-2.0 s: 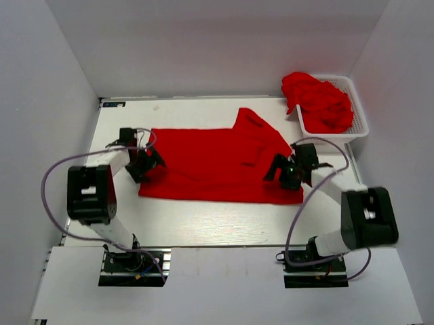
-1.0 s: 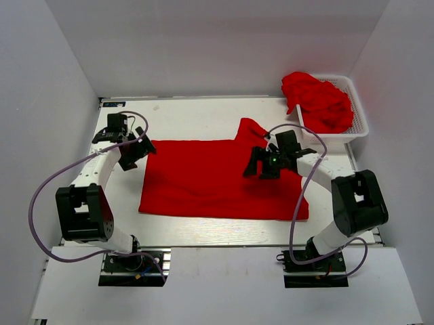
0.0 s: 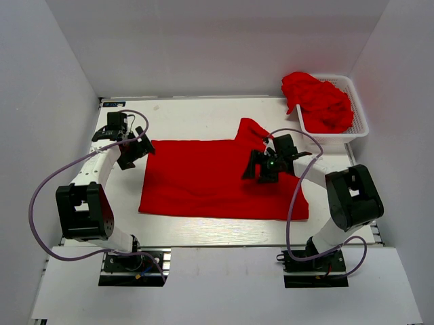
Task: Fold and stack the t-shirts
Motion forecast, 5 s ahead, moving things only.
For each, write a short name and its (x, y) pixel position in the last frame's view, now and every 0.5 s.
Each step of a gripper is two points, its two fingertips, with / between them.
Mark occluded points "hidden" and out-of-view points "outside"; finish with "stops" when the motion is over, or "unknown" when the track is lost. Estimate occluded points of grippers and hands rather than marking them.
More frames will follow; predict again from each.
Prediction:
red t-shirt: (226, 177) (226, 177) (226, 177) (226, 177) (226, 177) (226, 177) (226, 177) (226, 177) (227, 177) (225, 182) (223, 189)
robot's left gripper: (135, 165)/(153, 154) (137, 168)/(155, 157) (139, 155)/(156, 144) (142, 140)/(157, 132) (152, 142)/(156, 142) (156, 146)/(156, 146) (156, 147)/(156, 147) (155, 146)/(155, 146) (154, 145)/(154, 145) (149, 157)/(149, 157) (142, 162)/(142, 162)
robot's right gripper: (242, 178)/(258, 181) (233, 163)/(247, 166) (229, 137)/(245, 138) (254, 127)/(273, 127) (261, 128)/(280, 129) (259, 128)/(278, 127) (255, 132)/(270, 128) (262, 132)/(262, 132) (268, 123)/(268, 123) (272, 146)/(272, 146) (283, 179)/(283, 179)

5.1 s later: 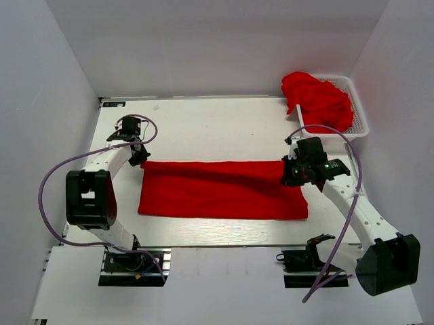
red t-shirt: (222, 190) (222, 190) (222, 190) (219, 189) (219, 183) (224, 178) (223, 177) (223, 170) (227, 154) stops
robot's left gripper: (141, 162)/(141, 162) (124, 172)/(142, 161) (140, 159)/(158, 148) (159, 179)/(176, 171) (181, 203)/(199, 196) (211, 214)/(231, 215) (178, 170)/(200, 166) (159, 171)/(180, 164) (168, 172)/(189, 169) (184, 197)/(202, 196) (187, 206)/(206, 207)
robot's right gripper: (282, 182)/(282, 182) (269, 206)/(288, 209) (262, 193)/(281, 196) (259, 181)/(278, 186) (228, 125)/(243, 130) (222, 124)/(235, 125) (224, 137)/(241, 135) (223, 132)/(240, 132) (226, 117)/(242, 116) (244, 173)/(261, 171) (246, 207)/(262, 207)

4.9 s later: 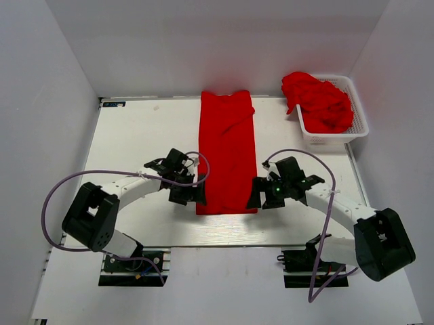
red t-shirt: (227, 154) (227, 154) (227, 152) (227, 147) (228, 139) (227, 133) stops
robot's left gripper: (187, 204)/(206, 205) (196, 210)/(204, 211) (202, 214)/(202, 214) (213, 190)/(213, 190) (209, 155)/(209, 155) (202, 137)/(202, 137) (203, 135)/(203, 135) (192, 124)/(208, 120) (184, 128)/(200, 124) (190, 164)/(207, 162) (196, 165)/(205, 164)
robot's right gripper: (246, 207)/(262, 207) (245, 207)/(260, 209) (254, 210)/(254, 210) (250, 193)/(250, 193) (249, 162)/(249, 162) (253, 144)/(253, 144) (253, 132)/(253, 132) (244, 114)/(255, 120) (251, 129)/(264, 134) (250, 155)/(263, 160) (248, 157)/(259, 162)

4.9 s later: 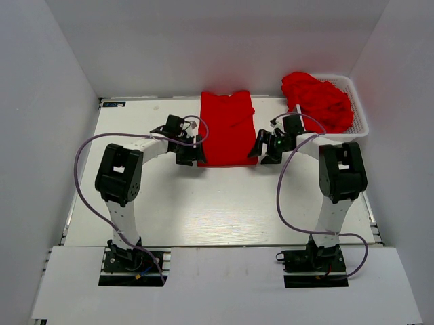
red t-shirt: (227, 130) (228, 133) (229, 150) (227, 153) (228, 150) (228, 146) (227, 144) (227, 144) (225, 144) (198, 140) (149, 131)
robot's left gripper: (193, 164)/(206, 163) (203, 166)/(203, 166) (200, 185)/(200, 185) (200, 167)/(200, 167) (199, 131)/(199, 131) (200, 124)/(200, 124) (191, 119)/(206, 112) (195, 132)/(210, 131) (204, 142)/(204, 142) (174, 139)/(174, 139) (126, 122)/(126, 122)
robot's right gripper: (248, 157)/(261, 162) (253, 162)/(253, 162) (258, 180)/(258, 180) (262, 173)/(262, 173) (259, 140)/(259, 140) (258, 130)/(258, 130) (251, 111)/(260, 118) (258, 128)/(271, 133) (266, 144)/(282, 148) (275, 150)/(293, 154) (274, 150)/(291, 155)

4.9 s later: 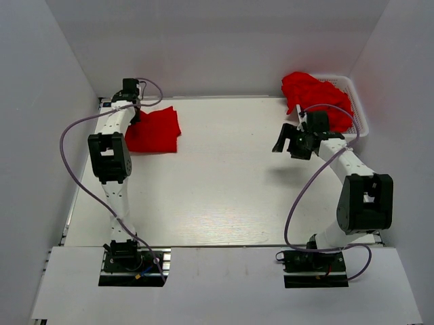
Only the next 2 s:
red t-shirt: (151, 131) (132, 126) (125, 124) stops
robot's left gripper: (128, 124)/(128, 124) (108, 116)/(108, 116) (95, 113)/(115, 113) (140, 111)/(161, 109) (177, 144)/(199, 146)
robot's right gripper: (274, 150)/(291, 155) (271, 148)/(288, 154) (270, 149)/(287, 155) (274, 152)/(292, 157) (277, 165)/(295, 169)

